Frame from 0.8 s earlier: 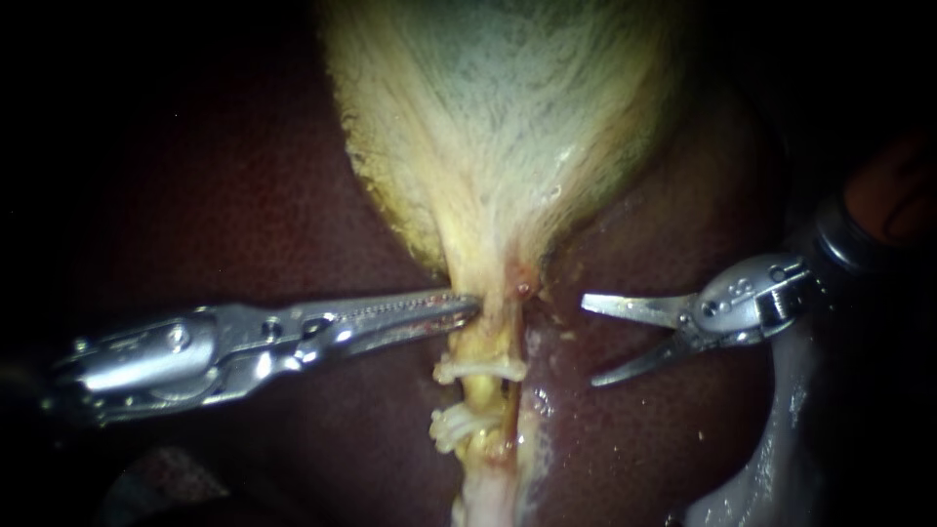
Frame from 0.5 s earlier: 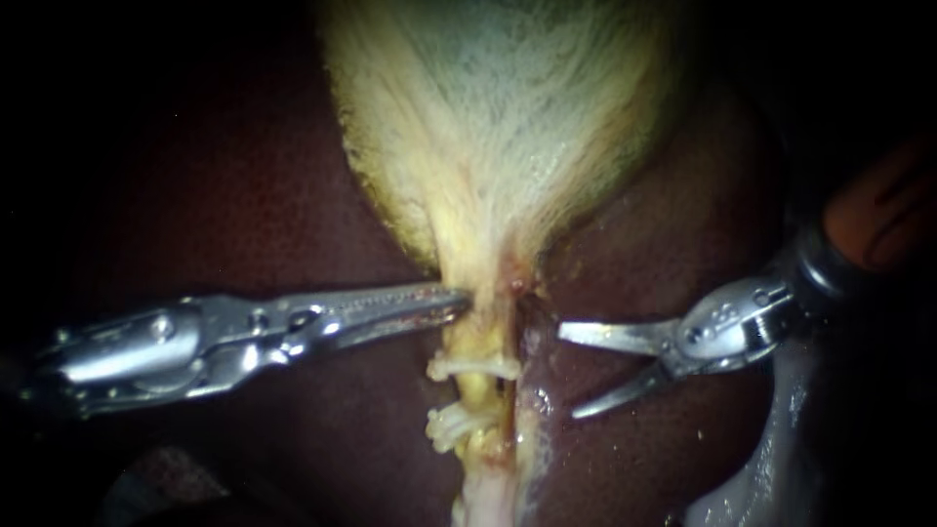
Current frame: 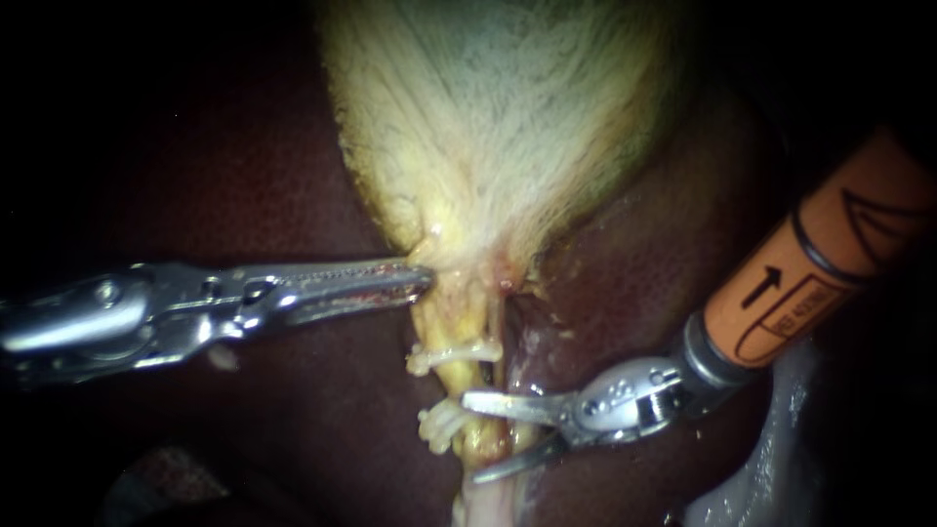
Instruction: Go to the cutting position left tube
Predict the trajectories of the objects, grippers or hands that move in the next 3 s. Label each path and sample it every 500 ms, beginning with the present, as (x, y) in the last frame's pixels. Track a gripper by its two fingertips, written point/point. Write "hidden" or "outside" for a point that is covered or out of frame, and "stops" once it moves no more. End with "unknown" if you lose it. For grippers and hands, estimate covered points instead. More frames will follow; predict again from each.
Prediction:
yellowish tube with white clips: (461, 369) (454, 373) (451, 381) (439, 385) stops
left gripper: (433, 274)/(430, 287) (423, 290)/(420, 302) (427, 300)/(425, 312) (432, 297)/(430, 309) (435, 294)/(432, 306) stops
right gripper: (464, 400)/(474, 479) (479, 376)/(488, 452) (466, 375)/(454, 451) (426, 395)/(410, 474) (407, 395)/(379, 465) (406, 393)/(378, 457) (406, 391)/(377, 448)

